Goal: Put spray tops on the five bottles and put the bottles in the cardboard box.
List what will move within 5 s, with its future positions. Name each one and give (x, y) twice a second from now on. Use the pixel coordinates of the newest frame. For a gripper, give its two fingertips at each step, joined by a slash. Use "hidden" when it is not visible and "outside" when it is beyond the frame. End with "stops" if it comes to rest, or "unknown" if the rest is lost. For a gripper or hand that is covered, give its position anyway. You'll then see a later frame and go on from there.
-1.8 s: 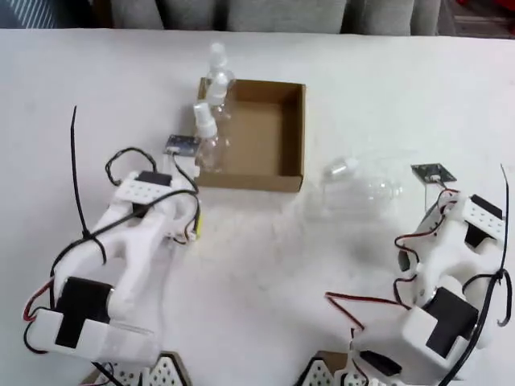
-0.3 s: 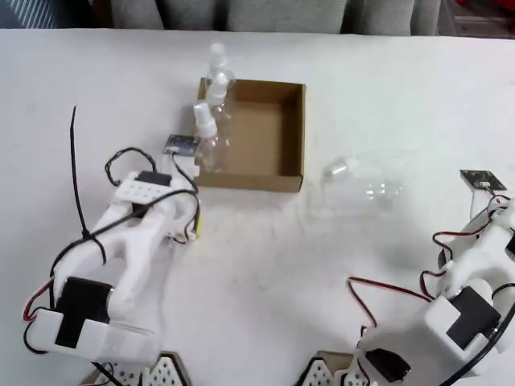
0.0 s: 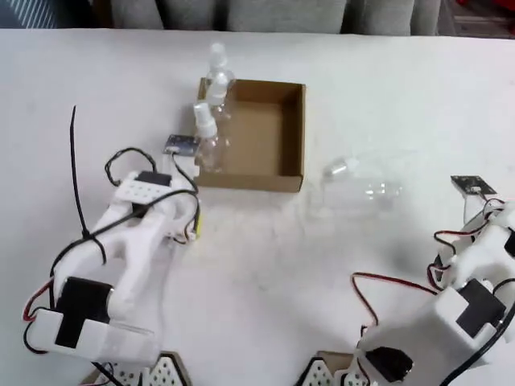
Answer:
clear plastic bottle: hidden hidden hidden hidden (302, 172) (281, 188) (255, 209) (253, 214) stops
white spray top with tube: hidden hidden hidden hidden hidden hidden (150, 50) (216, 66) (227, 91) (225, 111) (232, 135)
left gripper: (172, 230)/(197, 228) (172, 230)/(197, 228) (170, 226)/(192, 225) (156, 209)/(176, 207) (139, 186)/(158, 184) (111, 113)/(138, 112) (131, 39)/(171, 42) (197, 50)/(236, 59) (213, 77)/(245, 88) (214, 101)/(244, 112) (221, 125)/(248, 136)
right gripper: (435, 270)/(465, 286) (447, 260)/(479, 273) (420, 221)/(458, 231) (366, 195)/(407, 195) (304, 173)/(344, 162) (252, 181)/(289, 163) (226, 206)/(257, 185) (224, 211)/(255, 190) stops

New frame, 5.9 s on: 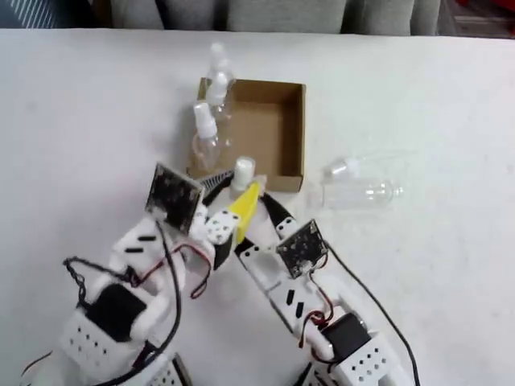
clear plastic bottle: (252, 216) (248, 220) (248, 219) (255, 212) (264, 205) (274, 198) (284, 187) (295, 160) (282, 136) (276, 120) (288, 105)
white spray top with tube: (244, 179) (239, 195) (238, 194) (243, 179) (255, 170) (267, 162) (280, 152) (302, 131) (281, 105) (275, 93) (291, 79)
left gripper: (234, 171)/(257, 182) (227, 186)/(252, 196) (222, 187)/(252, 201) (209, 180)/(250, 205) (182, 189)/(214, 205) (156, 199)/(177, 206) (135, 209)/(148, 209) (137, 225)/(149, 227) (138, 229)/(151, 231) stops
right gripper: (224, 213)/(257, 191) (222, 216)/(260, 194) (223, 216)/(261, 195) (230, 209)/(259, 188) (239, 199)/(271, 180) (248, 189)/(282, 172) (257, 174)/(296, 159) (267, 140)/(317, 128) (253, 115)/(297, 102) (250, 100)/(289, 88) (265, 86)/(303, 78)

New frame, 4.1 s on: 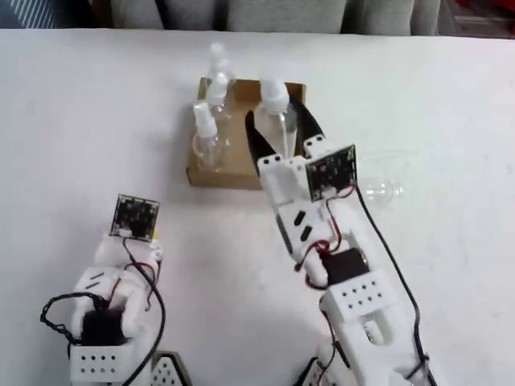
clear plastic bottle: (278, 131) (276, 117) (291, 102) (291, 89) (290, 84) (290, 85) (293, 85) (293, 87) (292, 93) (291, 98) (290, 97)
white spray top with tube: (275, 100) (275, 91) (295, 76) (295, 61) (293, 57) (293, 58) (296, 59) (296, 61) (295, 65) (294, 70) (293, 69)
right gripper: (249, 111)/(291, 97) (250, 97)/(289, 85) (269, 83)/(307, 76) (271, 71)/(307, 66) (270, 67)/(304, 63) (271, 68)/(304, 64) (275, 68)/(307, 65) (275, 71)/(307, 67) (274, 77)/(306, 72) stops

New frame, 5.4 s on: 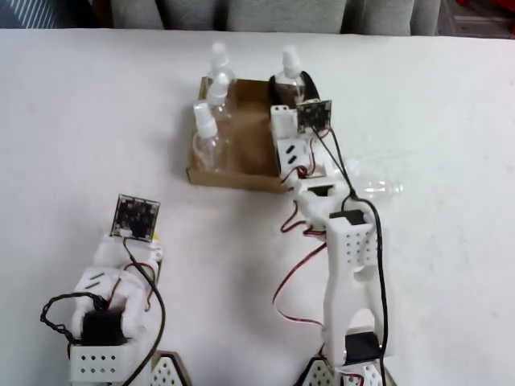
clear plastic bottle: (289, 94) (287, 95) (287, 98) (287, 102) (287, 105) stops
white spray top with tube: (291, 65) (286, 67) (285, 71) (285, 76) (285, 80) stops
right gripper: (272, 76)/(303, 71) (269, 77)/(299, 71) (268, 81)/(308, 74) (268, 85)/(317, 77) (267, 89)/(325, 80) (273, 86)/(335, 83) (288, 106)/(352, 103) (337, 157)/(397, 160) (372, 203)/(422, 218) (374, 207)/(417, 229) (359, 182)/(396, 207)

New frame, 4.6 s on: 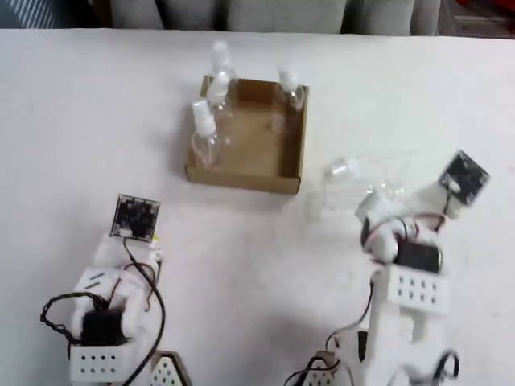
clear plastic bottle: (361, 194) (361, 194) (361, 194) (363, 206) (369, 214) (376, 221) (384, 228) (386, 234) (387, 236) hidden hidden
right gripper: (371, 203)/(414, 225) (356, 177)/(391, 203) (348, 175)/(378, 206) (360, 185)/(388, 214) (364, 198)/(395, 215) (367, 211)/(402, 213) (370, 225)/(409, 212) (376, 210)/(406, 187) (370, 188)/(383, 159) (366, 169)/(373, 146) (368, 154)/(377, 141)

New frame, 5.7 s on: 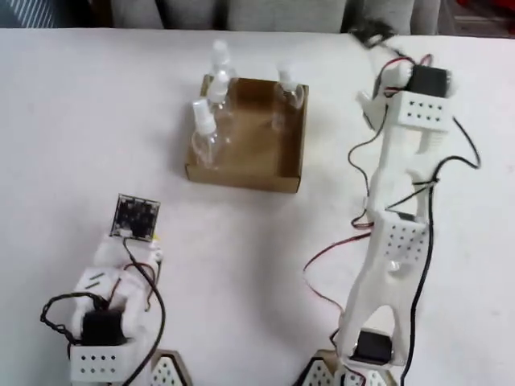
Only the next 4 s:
left gripper: (138, 229)/(151, 231) (138, 229)/(151, 231) (138, 229)/(151, 231) (138, 229)/(151, 231) (146, 225)/(155, 226) (171, 229)/(179, 230) (200, 234)/(207, 235) (206, 235)/(212, 235) (206, 231)/(214, 232)
right gripper: (372, 133)/(383, 133) (337, 160)/(348, 159) (303, 187)/(312, 185) (257, 245)/(265, 240) (247, 259)/(261, 250) (283, 236)/(301, 229) (327, 207)/(351, 204) (344, 199)/(368, 199) (348, 199)/(372, 200)

